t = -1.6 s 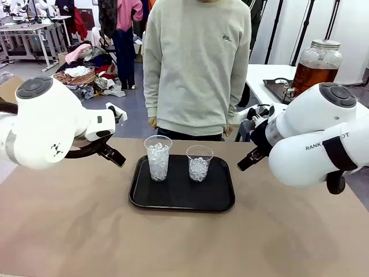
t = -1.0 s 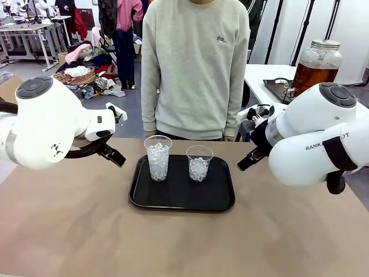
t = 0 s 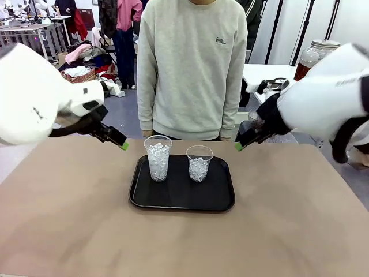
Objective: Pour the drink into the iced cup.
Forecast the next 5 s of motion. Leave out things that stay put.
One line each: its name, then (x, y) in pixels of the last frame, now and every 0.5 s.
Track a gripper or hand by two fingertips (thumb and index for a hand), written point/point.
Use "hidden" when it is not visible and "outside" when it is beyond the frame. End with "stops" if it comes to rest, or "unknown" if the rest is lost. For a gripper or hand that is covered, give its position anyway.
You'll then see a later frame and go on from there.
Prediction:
hand on the left: (152, 139)/(148, 142) (151, 139)/(148, 142) (151, 139)/(148, 142) (151, 139)/(148, 142) (152, 139)/(148, 142) (152, 140)/(149, 143) (154, 139)/(151, 142) (158, 136)/(154, 140) (155, 120)/(151, 124) (155, 102)/(153, 112) (159, 98)/(159, 115)
hand on the right: (220, 141)/(223, 145) (219, 141)/(222, 144) (219, 140)/(221, 143) (219, 140)/(221, 143) (219, 139)/(220, 142) (219, 139)/(220, 141) (221, 140)/(222, 142) (224, 142)/(226, 145) (227, 144)/(229, 147) (229, 143)/(231, 146) (231, 143)/(233, 146)
robot's left gripper: (126, 148)/(107, 140) (117, 138)/(101, 138) (115, 139)/(99, 140) (112, 125)/(96, 134) (109, 115)/(100, 132) (104, 116)/(100, 135) stops
robot's right gripper: (257, 142)/(237, 149) (263, 139)/(247, 135) (264, 140)/(248, 136) (266, 141)/(250, 130) (269, 136)/(259, 115) (270, 137)/(266, 112) (268, 139)/(264, 114) stops

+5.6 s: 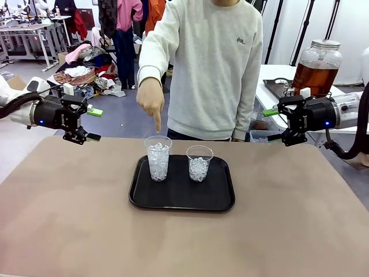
hand on the left: (160, 113)/(159, 131) (160, 113)/(158, 132) (159, 111)/(156, 130) (158, 111)/(156, 130) (157, 111)/(156, 129) (156, 110)/(155, 128) (155, 108)/(155, 126) (154, 108)/(154, 126) (154, 109)/(154, 127) stops
hand on the right: (232, 143)/(235, 146) (233, 143)/(235, 146) (231, 143)/(233, 146) (228, 143)/(230, 146) (227, 143)/(229, 146) stops
robot's left gripper: (102, 116)/(101, 138) (102, 116)/(101, 138) (100, 118)/(100, 137) (99, 127)/(100, 135) (98, 129)/(100, 136) (100, 133)/(101, 135) (110, 146)/(112, 139) (115, 151)/(118, 142) (114, 151)/(117, 141) (125, 156)/(126, 143) (131, 167)/(134, 151)

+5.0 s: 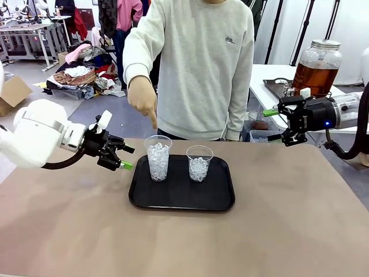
hand on the left: (155, 111)/(156, 129) (156, 112)/(156, 130) (155, 111)/(156, 130) (154, 114)/(154, 127) (154, 116)/(151, 124) (153, 118)/(149, 122) outside outside outside outside outside
robot's left gripper: (131, 167)/(134, 151) (138, 166)/(141, 151) (139, 167)/(142, 152) (140, 167)/(143, 152) (143, 166)/(145, 152) (147, 165)/(149, 151) (149, 166)/(152, 152) (152, 167)/(155, 153) (155, 168)/(159, 153) (157, 168)/(161, 154) (163, 168)/(166, 155)

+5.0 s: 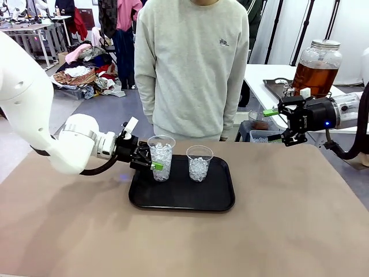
tall clear plastic cup with ice: (161, 158) (164, 158) (166, 155) (164, 139) (163, 117) (163, 110) stops
hand on the left: outside outside outside (150, 128)/(146, 132) (153, 128)/(151, 133) (157, 100)/(148, 107) (172, 89)/(145, 94) (186, 87)/(143, 90) (182, 98)/(148, 100) stops
hand on the right: (220, 142)/(223, 145) (219, 142)/(222, 144) (219, 141)/(222, 144) (220, 141)/(222, 144) (220, 141)/(223, 144) (222, 140)/(223, 143) (223, 141)/(225, 143) (224, 141)/(226, 144) (226, 141)/(228, 144) (229, 140)/(231, 143) (233, 139)/(235, 143)
robot's left gripper: (163, 168)/(166, 155) (167, 168)/(170, 156) (170, 166)/(171, 157) (170, 149)/(171, 139) (169, 127)/(169, 118) (170, 117)/(169, 109) stops

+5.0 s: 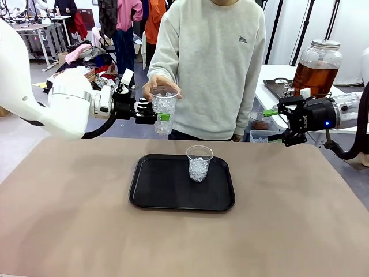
tall clear plastic cup with ice: (164, 110) (164, 110) (164, 110) (164, 109) (167, 106) (169, 103) (180, 102) (205, 101) (229, 101) (249, 103) (269, 104)
hand on the left: (181, 98)/(149, 100) (181, 98)/(149, 100) (181, 97)/(149, 100) (182, 96)/(150, 99) (183, 92)/(153, 95) (186, 88)/(155, 92) (195, 87)/(170, 92) (218, 84)/(204, 93) (240, 82)/(237, 92) (262, 83)/(262, 87) (284, 84)/(287, 82)
hand on the right: (233, 139)/(235, 143) (232, 140)/(234, 143) (232, 139)/(234, 142) (231, 138)/(232, 142) (229, 138)/(231, 142) (229, 138)/(231, 142) (230, 132)/(231, 137) (233, 117)/(232, 123) (238, 104)/(236, 112) (250, 104)/(251, 109) (263, 104)/(267, 106)
robot's left gripper: (170, 119)/(169, 111) (170, 119)/(169, 111) (170, 119)/(169, 111) (169, 119)/(169, 110) (161, 121)/(161, 109) (144, 132)/(146, 118) (134, 150)/(138, 133) (125, 157)/(131, 139) stops

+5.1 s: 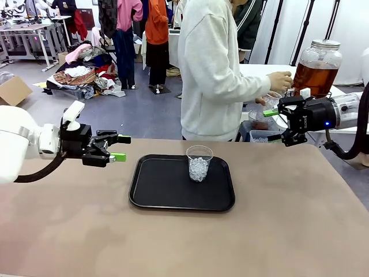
hand on the right: (265, 104)/(270, 106) (270, 103)/(276, 104) (274, 102)/(280, 103) stops

